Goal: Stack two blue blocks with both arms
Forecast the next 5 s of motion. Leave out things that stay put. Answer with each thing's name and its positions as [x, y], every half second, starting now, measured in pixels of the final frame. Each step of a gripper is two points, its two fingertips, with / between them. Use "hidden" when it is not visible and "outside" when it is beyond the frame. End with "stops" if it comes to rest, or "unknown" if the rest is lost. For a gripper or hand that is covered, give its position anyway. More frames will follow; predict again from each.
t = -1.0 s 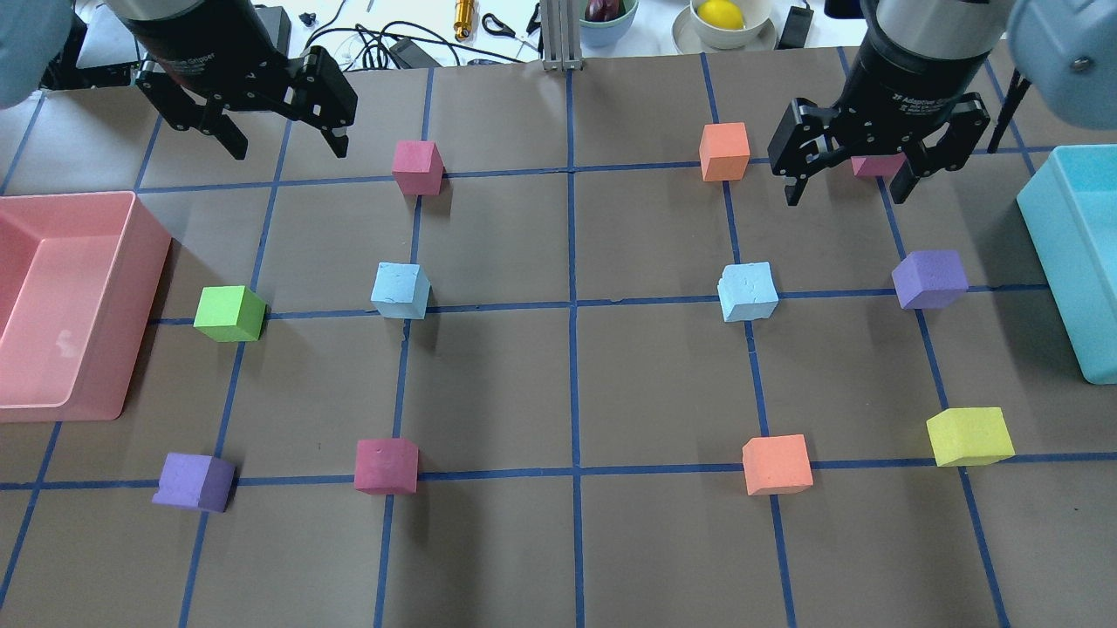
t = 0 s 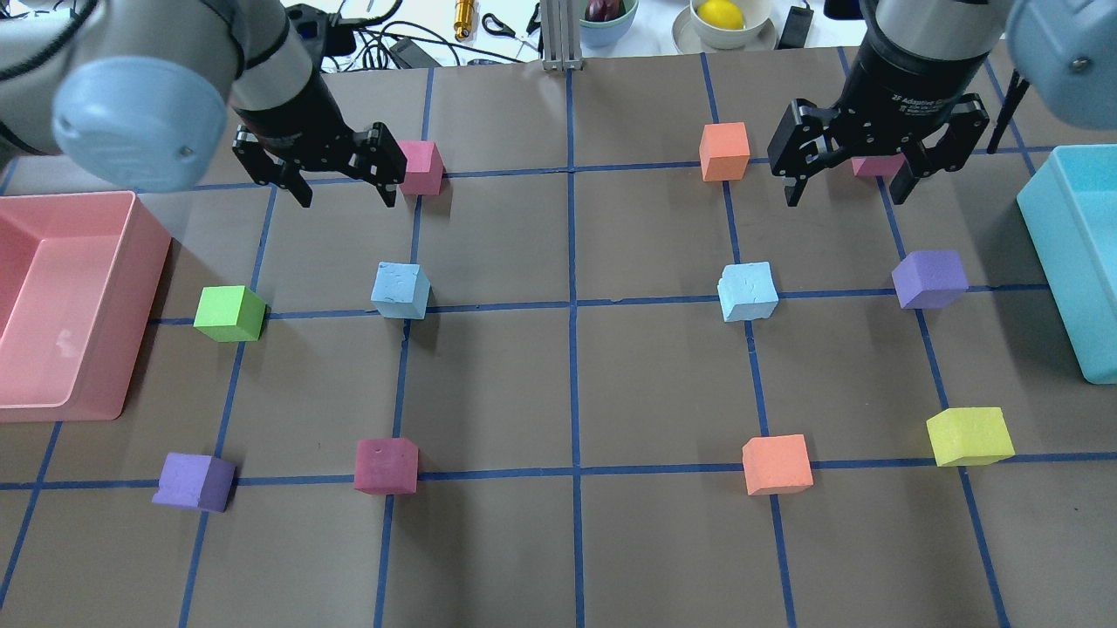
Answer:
light blue block: [401, 290] [401, 290] [401, 290] [401, 290] [401, 290] [401, 290] [401, 285] [399, 257] [397, 227] [395, 206] [401, 189]
light blue block: [747, 291] [747, 291] [747, 291] [747, 291] [747, 291] [742, 265] [719, 213] [644, 175] [588, 175] [580, 192] [576, 203]
robot's left gripper: [320, 206]/[395, 205] [355, 236]/[420, 236] [366, 253]/[427, 254] [373, 276]/[432, 277] [376, 287]/[433, 289] [380, 294]/[430, 295] [387, 286]/[421, 287] [382, 252]/[416, 253] [381, 227]/[415, 228] [380, 207]/[414, 208] [377, 183]/[411, 184]
robot's right gripper: [793, 199]/[889, 197] [773, 208]/[859, 207] [743, 223]/[813, 223] [723, 264]/[786, 265] [718, 277]/[778, 278] [727, 249]/[759, 249] [705, 185]/[736, 186] [628, 142]/[657, 146] [579, 156]/[606, 160] [572, 176]/[599, 180] [563, 184]/[599, 190]

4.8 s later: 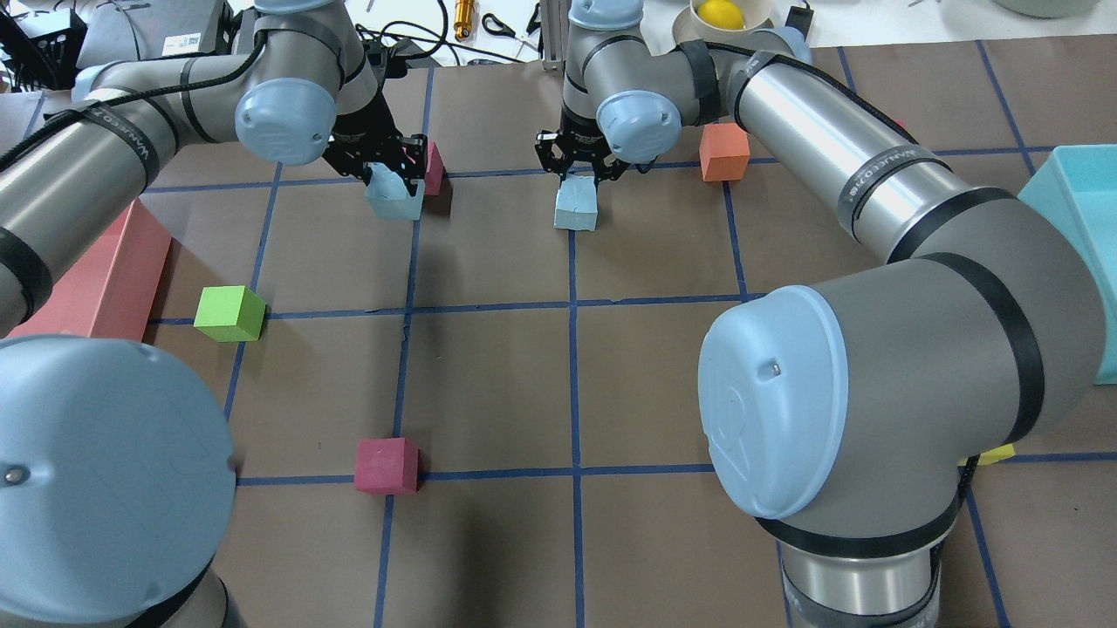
light blue block: [394, 192] [413, 184] [431, 176] [469, 172] [524, 171] [565, 172] [573, 177] stops
robot's left gripper: [379, 191]/[413, 192] [376, 174]/[411, 175] [408, 175]/[443, 175] [476, 173]/[512, 171] [530, 168]/[565, 166] [551, 174]/[586, 173] [557, 182]/[595, 181] [546, 170]/[607, 168] [467, 121]/[537, 122] [332, 121]/[417, 127] [225, 210]/[317, 210]
robot's right gripper: [568, 184]/[596, 188] [556, 177]/[612, 185] [612, 132]/[675, 142] [721, 132]/[796, 137] [789, 195]/[875, 197] [787, 200]/[878, 206] [773, 199]/[863, 207] [781, 199]/[873, 206] stops

